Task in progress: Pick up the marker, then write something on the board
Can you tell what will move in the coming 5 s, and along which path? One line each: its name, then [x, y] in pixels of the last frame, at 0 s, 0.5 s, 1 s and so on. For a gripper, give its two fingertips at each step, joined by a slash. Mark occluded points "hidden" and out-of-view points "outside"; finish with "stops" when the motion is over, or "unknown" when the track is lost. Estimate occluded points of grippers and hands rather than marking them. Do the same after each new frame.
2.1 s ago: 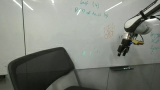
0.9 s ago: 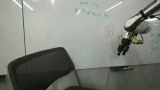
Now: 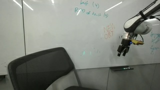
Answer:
gripper: [124, 56]/[119, 56] [121, 58]/[117, 59] [115, 60]/[111, 62] [110, 62]/[105, 64] [113, 69]/[109, 71] [113, 74]/[111, 79] [107, 76]/[108, 83] [107, 76]/[108, 83] [104, 79]/[106, 86] [95, 83]/outside outside

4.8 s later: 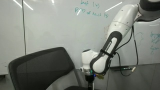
gripper: [91, 88]/outside outside outside outside outside outside outside outside outside outside outside

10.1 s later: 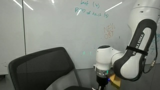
orange whiteboard marker: [95, 89] [102, 86] [106, 79] [109, 70] [109, 63] [107, 57] [105, 53] [104, 50] [103, 48] [102, 47] [102, 48]
gripper: outside [105, 89]/outside [107, 81]/[106, 82] [111, 71]/[110, 72] [111, 63]/[109, 64] [109, 58]/[108, 59] [108, 54]/[106, 55] [107, 52]/[105, 53] [105, 50]/[104, 51] [105, 48]/[104, 49] [105, 49]/[104, 50]

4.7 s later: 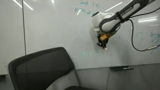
orange whiteboard marker: [102, 46] [101, 49] [101, 48] [101, 46] [101, 45] [100, 46] [96, 46] [93, 46] [94, 47] [96, 47] [100, 46]
gripper: [105, 47]/[104, 48] [105, 50]/[103, 51] [104, 50]/[103, 51] [104, 46]/[103, 47] [104, 46]/[103, 47] [103, 48]/[102, 49] [98, 48]/[97, 49] [94, 46]/[93, 47] [96, 47]/[95, 48] [99, 48]/[98, 50] [106, 47]/[105, 48]

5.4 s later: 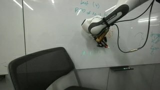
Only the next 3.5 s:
orange whiteboard marker: [104, 45] [101, 60] [97, 70] [93, 81] [90, 89] hidden hidden hidden
gripper: [107, 46]/[106, 47] [105, 60]/[103, 61] [98, 75]/[97, 76] [94, 85]/[93, 87] outside outside outside unknown

